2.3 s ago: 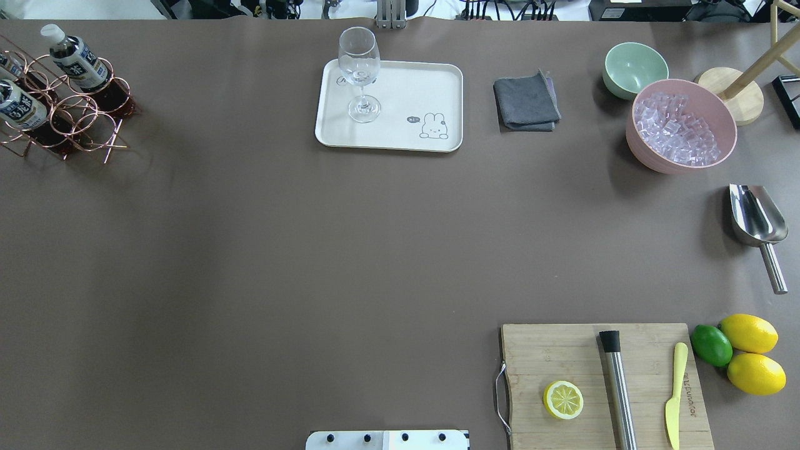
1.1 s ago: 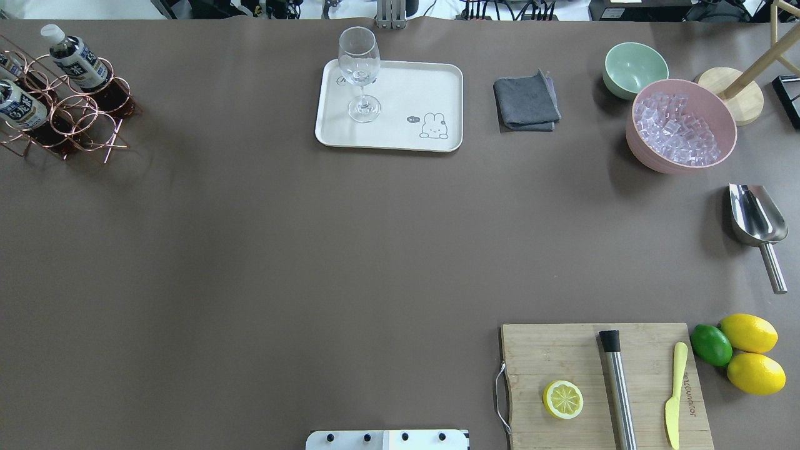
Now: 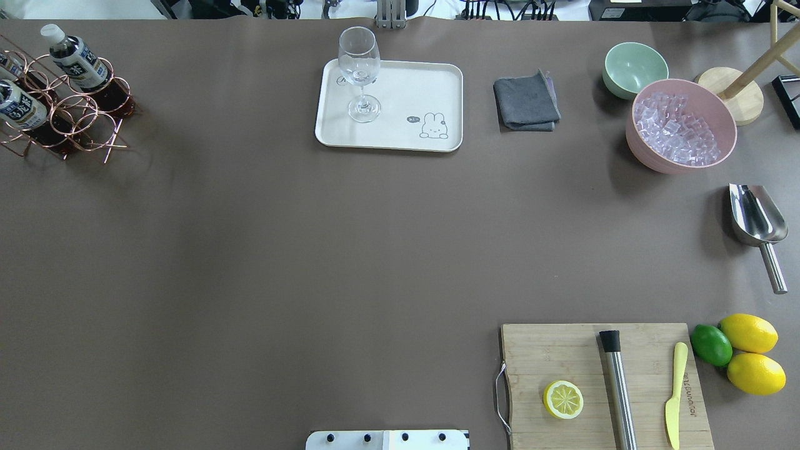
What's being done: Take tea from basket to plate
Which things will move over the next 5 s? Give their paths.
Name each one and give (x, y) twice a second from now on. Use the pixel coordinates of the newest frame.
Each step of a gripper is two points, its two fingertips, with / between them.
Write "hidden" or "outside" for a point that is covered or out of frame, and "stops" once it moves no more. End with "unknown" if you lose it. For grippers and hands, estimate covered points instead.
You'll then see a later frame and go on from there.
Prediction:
copper wire basket: (60, 105) (59, 105) (62, 104) (74, 102) (118, 110) (229, 156) (345, 219) (356, 230) (368, 241) stops
tea bottle with white cap: (90, 72) (88, 72) (92, 71) (111, 65) (165, 71) (282, 120) (393, 181) (406, 194) (419, 207) stops
tea bottle with white cap: (30, 115) (29, 116) (32, 113) (48, 108) (101, 118) (222, 167) (340, 232) (353, 246) (366, 260) stops
tea bottle with white cap: (19, 75) (15, 75) (11, 72) (13, 63) (54, 66) (171, 116) (290, 186) (302, 196) (314, 205) stops
left gripper: outside outside outside outside outside (148, 58)/(151, 40) (293, 141)/(298, 123) (319, 164)/(324, 146) (345, 188)/(349, 169) stops
right gripper: outside outside outside outside outside outside outside outside (689, 69)/(682, 61) (589, 87)/(573, 78) (504, 138)/(490, 122)

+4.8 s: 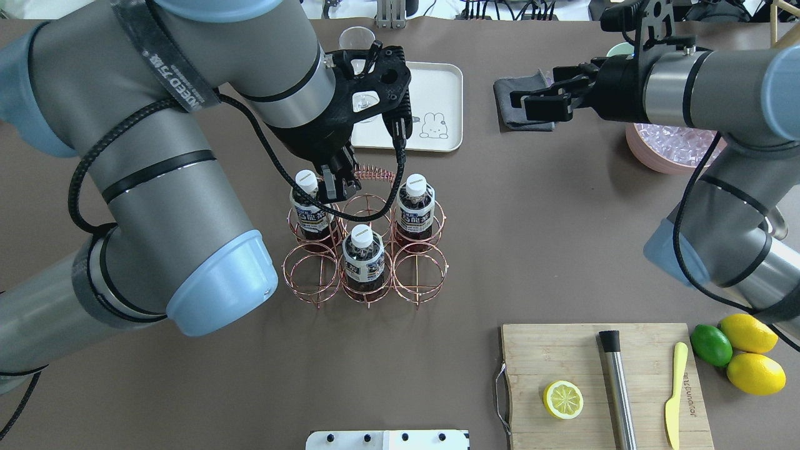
right gripper: (526, 110)/(511, 98) (470, 179)/(458, 160) (440, 200)/(434, 178) (412, 217)/(411, 193) (396, 225)/(398, 200) (398, 221)/(400, 196) (401, 213)/(404, 189) (398, 208)/(405, 185) (397, 205)/(406, 184) (399, 204)/(407, 184) (397, 198)/(406, 178)

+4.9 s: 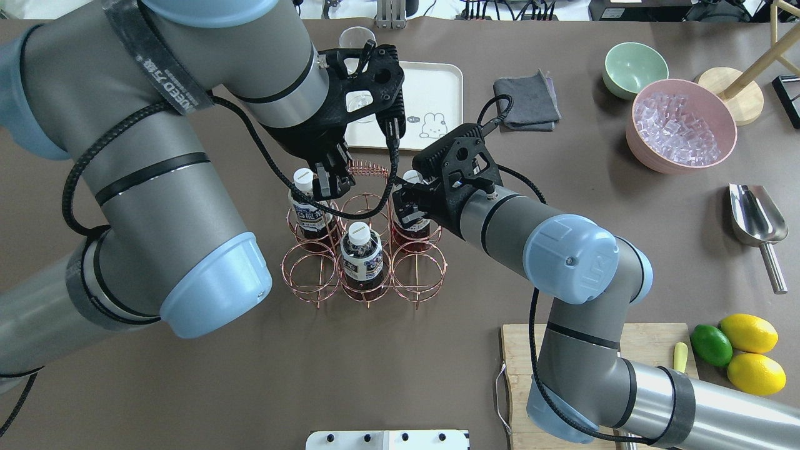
copper wire basket: (365, 241) (367, 240) (368, 240) (368, 240) (368, 240) (367, 224) (341, 192) (272, 162) (182, 136) (99, 109) (72, 93)
tea bottle with white cap: (412, 207) (421, 196) (429, 182) (451, 156) (501, 114) (527, 97) (506, 67) (475, 58) (453, 70) (435, 80) (436, 80)
tea bottle with white cap: (362, 259) (365, 257) (366, 256) (366, 256) (366, 256) (364, 240) (339, 209) (269, 176) (175, 143) (86, 112) (50, 97)
tea bottle with white cap: (311, 207) (311, 209) (311, 210) (311, 210) (311, 210) (309, 195) (285, 166) (213, 138) (115, 112) (29, 83) (16, 65)
left gripper: (338, 186)/(341, 167) (338, 186)/(341, 167) (338, 186)/(341, 167) (338, 186)/(341, 167) (338, 186)/(341, 167) (323, 162)/(327, 144) (287, 129)/(290, 112) outside outside outside outside
right gripper: (396, 201)/(405, 181) (406, 179)/(415, 159) (415, 155)/(425, 135) (441, 118)/(451, 100) (494, 67)/(504, 51) (526, 56)/(535, 40) (503, 26)/(511, 15) (470, 19)/(477, 9) (445, 38)/(451, 25) (425, 53)/(430, 38) (419, 58)/(425, 42)

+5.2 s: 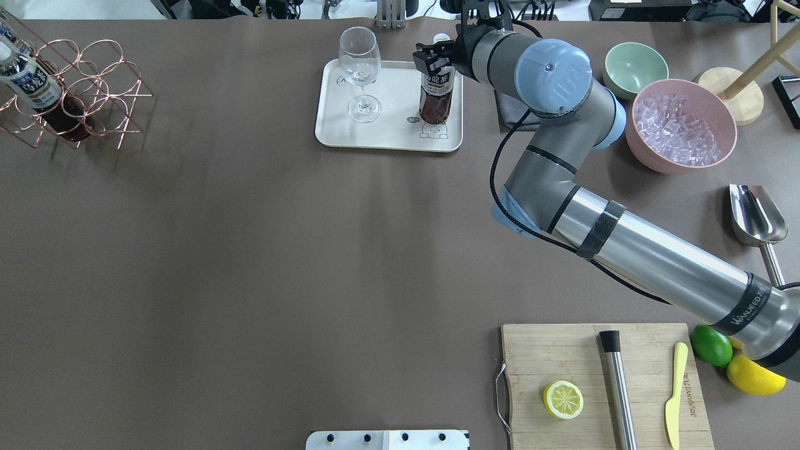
right gripper: (416, 60)/(422, 44) (416, 59)/(420, 44) (484, 77)/(482, 63) (543, 152)/(545, 143) (630, 205)/(629, 193) (766, 182)/(763, 167) outside outside outside outside outside

